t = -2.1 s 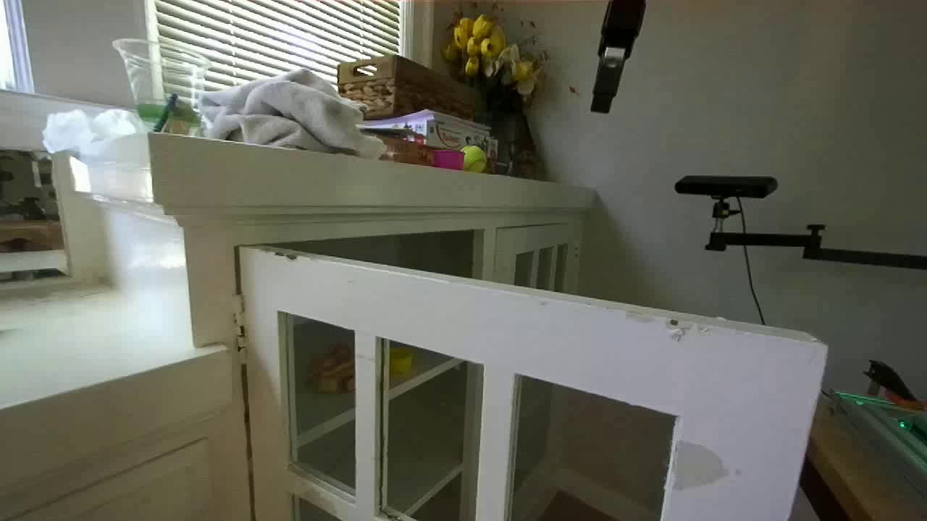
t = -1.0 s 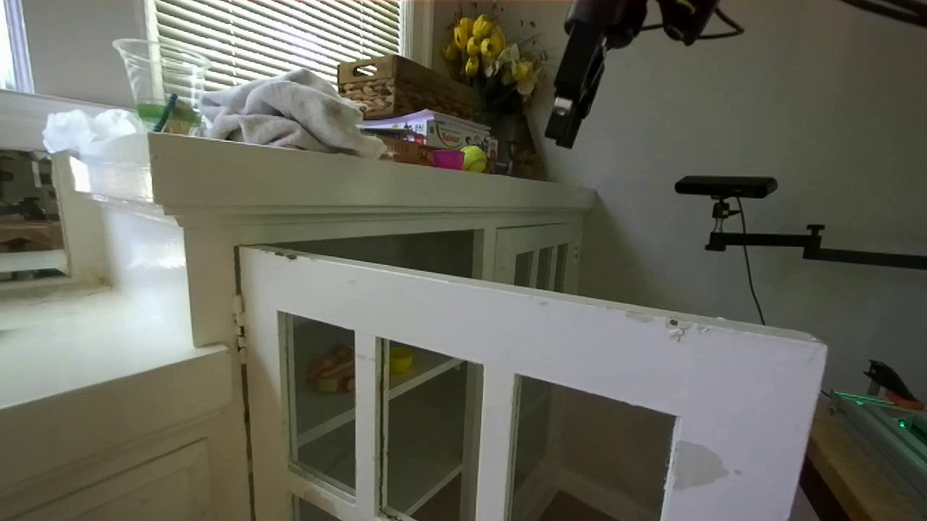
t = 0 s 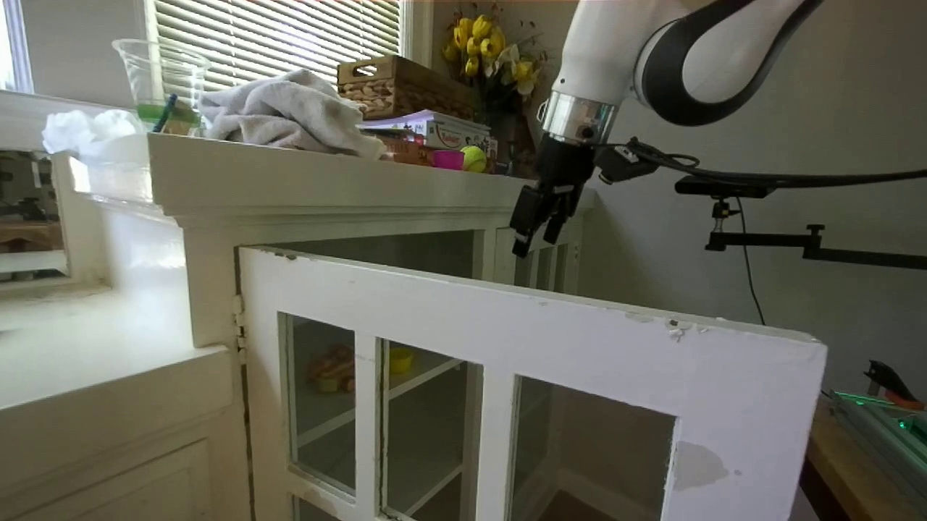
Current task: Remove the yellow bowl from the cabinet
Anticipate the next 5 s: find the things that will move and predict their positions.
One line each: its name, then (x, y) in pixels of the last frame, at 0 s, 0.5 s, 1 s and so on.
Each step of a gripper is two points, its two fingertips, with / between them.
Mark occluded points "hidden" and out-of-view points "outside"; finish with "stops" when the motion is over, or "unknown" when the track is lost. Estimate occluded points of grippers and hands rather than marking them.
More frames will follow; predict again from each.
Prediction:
gripper: (547, 241)/(519, 254) (552, 283)/(525, 300) (530, 305)/(505, 323) (495, 296)/(472, 309) (494, 297)/(470, 309) (493, 310)/(470, 324) (476, 330)/(452, 346) (454, 341)/(428, 358) (434, 340)/(406, 356) (425, 339)/(398, 356) (423, 343)/(396, 359)

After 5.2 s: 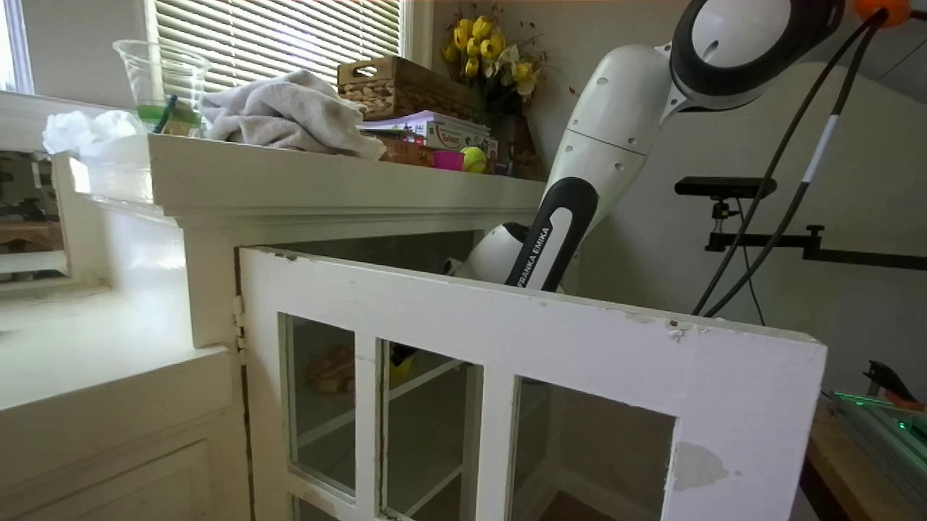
small yellow bowl: (398, 359) (398, 359) (397, 360) hidden hidden hidden hidden hidden (448, 226) (436, 183) (422, 133)
gripper: (422, 345)/(395, 362) (415, 349)/(388, 366) (406, 350)/(386, 362) (402, 349)/(384, 359) (411, 339)/(394, 349) (444, 331)/(428, 340) (495, 333)/(481, 343) (504, 302)/(494, 313) (455, 235)/(441, 238) (434, 139)/(415, 131) (428, 120)/(408, 111)

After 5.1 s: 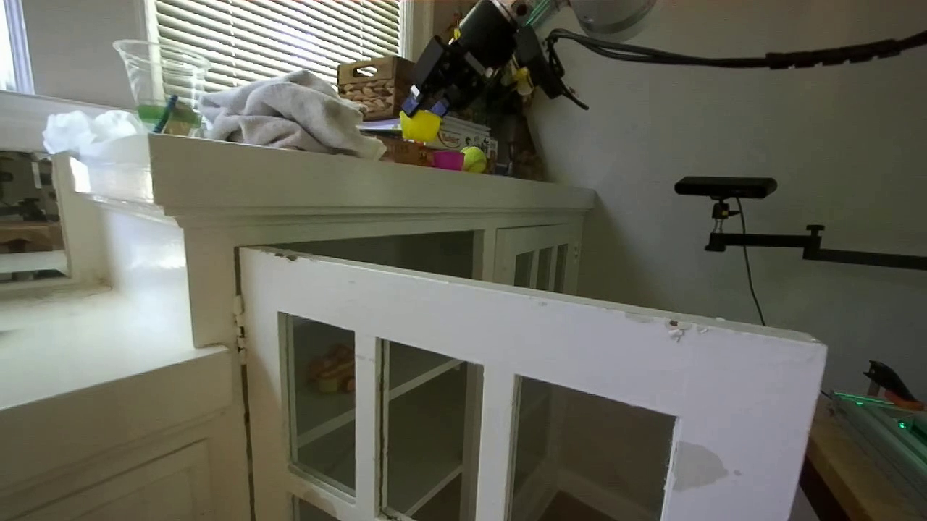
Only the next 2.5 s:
small yellow bowl: (420, 126) (412, 136) (403, 146) (397, 153) stops
gripper: (427, 123)/(407, 113) (410, 144)/(389, 136) (406, 148)/(380, 141) (409, 137)/(375, 126) (441, 114)/(409, 102) (499, 115)/(473, 105)

